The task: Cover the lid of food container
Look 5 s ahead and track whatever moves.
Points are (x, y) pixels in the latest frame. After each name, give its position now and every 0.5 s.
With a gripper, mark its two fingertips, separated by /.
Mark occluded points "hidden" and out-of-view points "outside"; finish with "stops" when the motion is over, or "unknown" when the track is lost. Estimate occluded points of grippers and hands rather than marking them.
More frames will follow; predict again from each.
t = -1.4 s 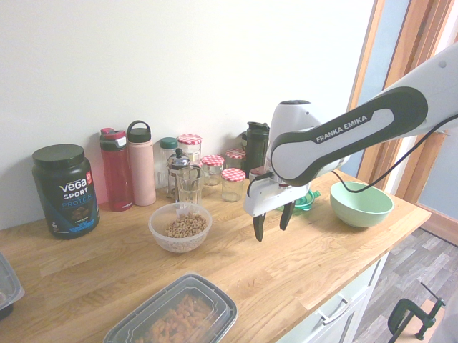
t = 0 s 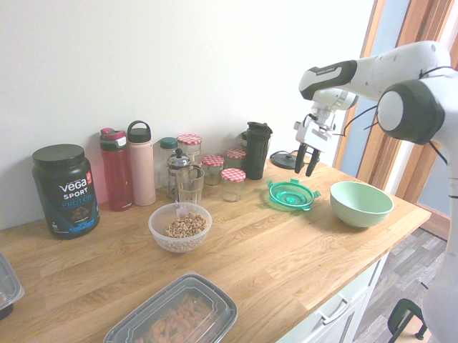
green plastic container lid: (293, 196) (293, 196) (293, 196) (290, 198) (287, 200) (284, 201) (282, 200) (286, 186) (288, 155) (265, 150) (243, 151)
robot gripper: (297, 173)/(308, 177) (296, 182)/(307, 186) (291, 184)/(302, 188) (284, 187)/(295, 192) (281, 191)/(291, 195) (283, 195)/(290, 197) (286, 197)/(289, 195) (291, 182)/(295, 181) (292, 145)/(296, 142) (263, 136)/(266, 133) (235, 134)/(237, 131)

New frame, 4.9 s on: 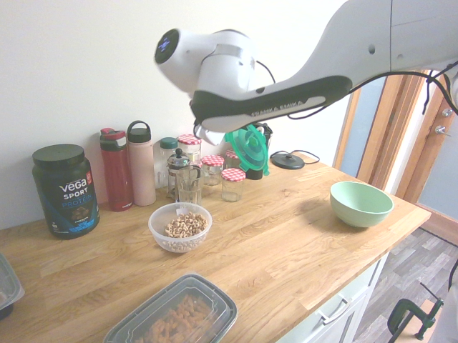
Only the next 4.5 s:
green plastic container lid: (248, 147) (229, 162) (210, 177) (201, 187) (197, 195) (193, 202) (186, 209) (182, 214) (178, 218) (176, 221)
robot gripper: (241, 129)/(244, 126) (216, 146)/(219, 142) (192, 162)/(193, 157) (180, 173)/(182, 168) (178, 180)/(180, 174) (175, 189)/(177, 181) (167, 203)/(172, 190) (159, 214)/(168, 192) (150, 223)/(163, 192) (146, 229)/(160, 193)

